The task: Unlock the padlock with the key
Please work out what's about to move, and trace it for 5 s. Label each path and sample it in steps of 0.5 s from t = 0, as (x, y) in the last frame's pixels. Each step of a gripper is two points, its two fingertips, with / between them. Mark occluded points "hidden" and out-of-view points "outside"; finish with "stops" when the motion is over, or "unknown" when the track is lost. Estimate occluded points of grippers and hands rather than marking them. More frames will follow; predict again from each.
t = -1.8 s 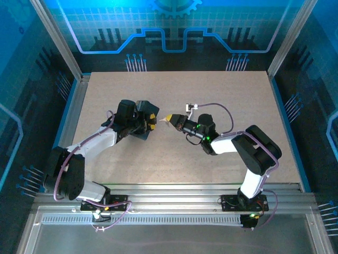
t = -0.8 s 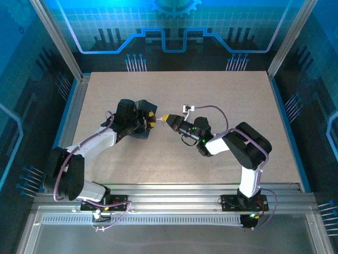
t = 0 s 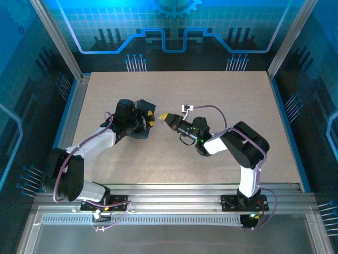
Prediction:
small dark padlock: (149, 119) (149, 118) (149, 118) (148, 118) (146, 119) (145, 120) (145, 122) (143, 124) stops
small silver keys on a ring: (160, 119) (160, 119) (159, 120) (160, 121) (161, 123) (162, 127) (159, 129) (155, 128) (152, 131) stops
robot's left gripper: (153, 120)/(152, 115) (152, 120)/(151, 114) (153, 119)/(151, 114) (152, 119)/(151, 114) (153, 122)/(153, 116) (150, 119)/(151, 114) (148, 124)/(150, 119) (146, 128)/(149, 123) (144, 128)/(147, 123) stops
robot's right gripper: (162, 116)/(162, 116) (162, 116)/(162, 116) (162, 116)/(162, 116) (160, 119)/(160, 119) (159, 123)/(159, 123) (163, 126)/(163, 126) (161, 128)/(161, 128) (157, 127)/(157, 127) (154, 130)/(154, 130) stops

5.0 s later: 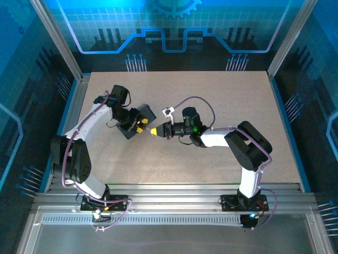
dark blue patterned tin box: (136, 121) (135, 121) (135, 121) (135, 121) (133, 121) (132, 121) stops
small silver keys on a ring: (150, 131) (149, 131) (149, 130) (149, 130) (148, 130) (147, 130) (145, 129) stops
robot's right gripper: (153, 131)/(153, 131) (152, 131)/(152, 131) (152, 131)/(152, 131) (151, 129)/(151, 129) (150, 129)/(150, 129) (148, 130)/(148, 130) (146, 128)/(146, 128) (143, 126)/(143, 126) (144, 125)/(145, 125) (147, 124)/(148, 123) (145, 127)/(145, 127)

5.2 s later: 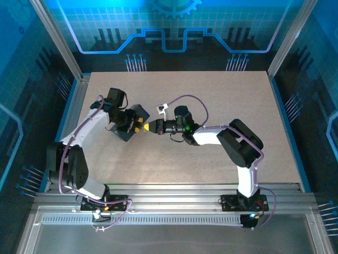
robot's right gripper: (145, 127)/(145, 127) (142, 128)/(142, 128) (150, 125)/(153, 123) (156, 132)/(159, 126) (149, 130)/(150, 124) (146, 132)/(147, 127) (144, 131)/(145, 127) (144, 129)/(144, 128) (147, 133)/(151, 129) (141, 129)/(145, 127) (141, 127)/(142, 126)

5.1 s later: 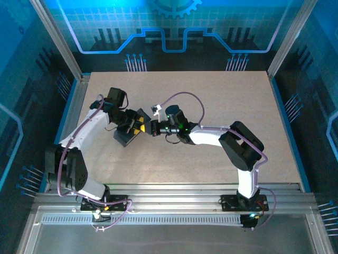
dark blue patterned tin box: (132, 127) (139, 126) (143, 126) (145, 130) (146, 130) (147, 128) (148, 126) (147, 123) (145, 122) (147, 118) (148, 117)
small dark padlock: (138, 125) (145, 122) (153, 122) (159, 129) (161, 131) (162, 130) (163, 127) (162, 124) (160, 123) (163, 121) (164, 121)
small silver keys on a ring: hidden (151, 125) (157, 124) (162, 129) hidden hidden (165, 134) (164, 131) (161, 129) (164, 127) (166, 127)
robot's left gripper: (139, 130)/(142, 122) (135, 116)/(138, 109) (135, 118)/(140, 114) (136, 120)/(141, 117) (132, 127)/(137, 125) (135, 129)/(139, 127) (135, 129)/(138, 128) (132, 128)/(135, 127) (130, 125)/(133, 124) (135, 121)/(137, 120) (135, 119)/(137, 119)
robot's right gripper: (143, 127)/(143, 127) (154, 124)/(154, 124) (160, 123)/(160, 122) (169, 134)/(169, 134) (170, 135)/(170, 135) (170, 131)/(170, 130) (165, 124)/(166, 124) (159, 119)/(160, 119) (161, 124)/(166, 122) (165, 127)/(170, 125) (170, 123)/(174, 122)

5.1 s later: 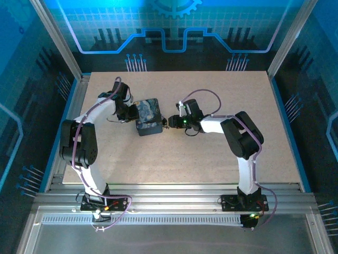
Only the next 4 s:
small dark padlock: (164, 121) (165, 121) (166, 121) (167, 121) (168, 118) (176, 114) (190, 116) stops
small silver keys on a ring: (166, 127) (166, 126) (166, 127) (166, 127) (167, 125) (175, 123) (190, 124) stops
robot's left gripper: (135, 119)/(137, 119) (135, 119)/(137, 119) (135, 119)/(136, 118) (136, 119)/(137, 118) (136, 118)/(137, 118) (136, 118)/(138, 118) (132, 117)/(141, 113) (113, 125)/(130, 124) (111, 122)/(128, 122)
robot's right gripper: (169, 122)/(174, 122) (164, 121)/(167, 120) (167, 122)/(167, 122) (168, 121)/(168, 121) (167, 116)/(167, 116) (171, 114)/(171, 114) (188, 114)/(201, 118) (214, 113)/(232, 111) (218, 122)/(236, 120)

